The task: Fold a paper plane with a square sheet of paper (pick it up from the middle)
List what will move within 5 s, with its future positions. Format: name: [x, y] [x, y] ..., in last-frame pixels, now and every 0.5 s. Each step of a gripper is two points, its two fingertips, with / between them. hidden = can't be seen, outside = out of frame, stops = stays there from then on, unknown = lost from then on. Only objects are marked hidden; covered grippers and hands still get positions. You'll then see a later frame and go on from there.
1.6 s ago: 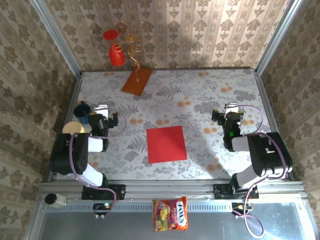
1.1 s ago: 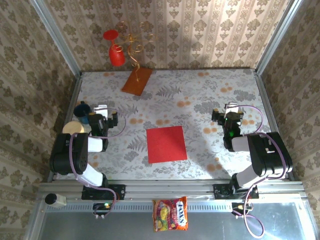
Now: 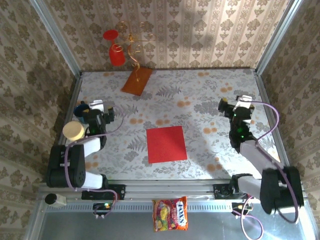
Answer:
robot's left gripper: [89, 110]/[107, 108] [106, 99]/[125, 96] [140, 126]/[158, 125] [153, 138]/[171, 137] [156, 142]/[174, 140] [156, 144]/[173, 143] [156, 145]/[173, 143] [156, 145]/[173, 143] [158, 139]/[176, 139] [158, 142]/[175, 142] [159, 143]/[172, 142]
robot's right gripper: [226, 100]/[245, 105] [222, 106]/[237, 114] [199, 129]/[215, 133] [204, 132]/[221, 138] [204, 133]/[221, 139] [205, 133]/[221, 138] [206, 131]/[222, 137] stops

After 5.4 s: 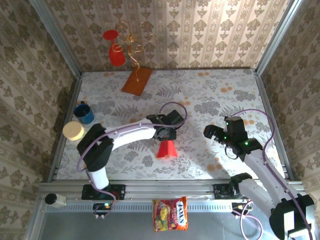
red square paper sheet: [167, 140] [170, 129] [170, 133] [170, 137] stops
robot's left gripper: [165, 136]/[171, 136] [166, 128]/[171, 127] [166, 131]/[170, 130] [161, 135]/[169, 134] [156, 133]/[165, 132] [154, 135]/[163, 135] [156, 135]/[165, 135] stops
robot's right gripper: [207, 131]/[223, 137] [206, 133]/[221, 139] [199, 138]/[214, 143] [189, 136]/[204, 140] [187, 136]/[202, 140] [184, 134]/[197, 138] [183, 134]/[190, 137] [181, 134]/[183, 135] [178, 134]/[178, 135] [178, 133]/[178, 133] [179, 132]/[179, 132]

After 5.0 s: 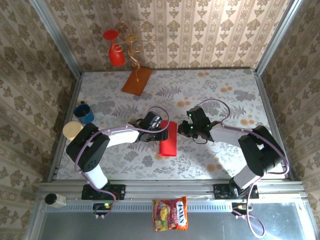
robot's right gripper: [179, 132]/[179, 132] [177, 133]/[177, 133] [178, 133]/[178, 133] [176, 135]/[176, 135] [175, 137]/[175, 137] stops

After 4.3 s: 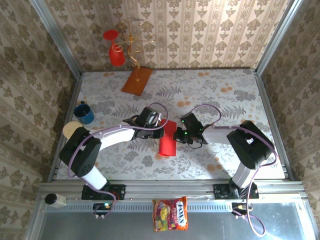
robot's left gripper: [162, 133]/[163, 133] [162, 136]/[162, 136] [161, 138]/[161, 138] [162, 129]/[163, 129] [161, 131]/[161, 131] [161, 123]/[161, 124] [159, 126]/[159, 126] [163, 128]/[163, 128] [163, 143]/[163, 143] [160, 148]/[160, 148] [162, 146]/[162, 146]

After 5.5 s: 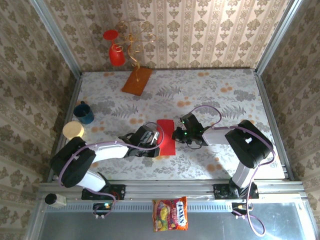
robot's left gripper: [159, 152]/[159, 152] [161, 129]/[162, 129] [160, 127]/[160, 127] stops
robot's right gripper: [173, 139]/[173, 139] [173, 139]/[173, 139] [173, 139]/[173, 139] [173, 138]/[173, 138] [173, 138]/[173, 138] [173, 138]/[173, 138] [172, 138]/[172, 138] [168, 133]/[168, 133] [158, 139]/[158, 139] [157, 142]/[157, 142] [161, 150]/[161, 150]

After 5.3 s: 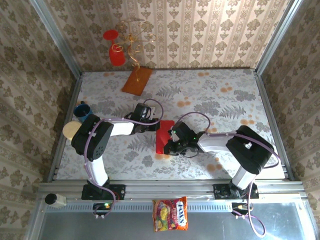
red square paper sheet: [165, 137] [166, 136] [166, 136] [166, 136] [166, 136] [167, 135] [167, 135] [167, 134] [168, 132] stops
robot's left gripper: [159, 126]/[159, 126] [159, 125]/[159, 125] [159, 125]/[159, 125] [159, 125]/[159, 125] [159, 125]/[159, 125] [159, 125]/[159, 125] [159, 125]/[159, 125] [160, 123]/[160, 123] [160, 119]/[160, 119] [157, 113]/[157, 113] [154, 123]/[154, 123]
robot's right gripper: [164, 154]/[164, 154] [156, 140]/[156, 140] [156, 143]/[156, 143] [157, 146]/[157, 146] [159, 157]/[159, 157] [160, 147]/[160, 147] [159, 148]/[159, 148] [160, 148]/[160, 148] [161, 145]/[161, 145] stops

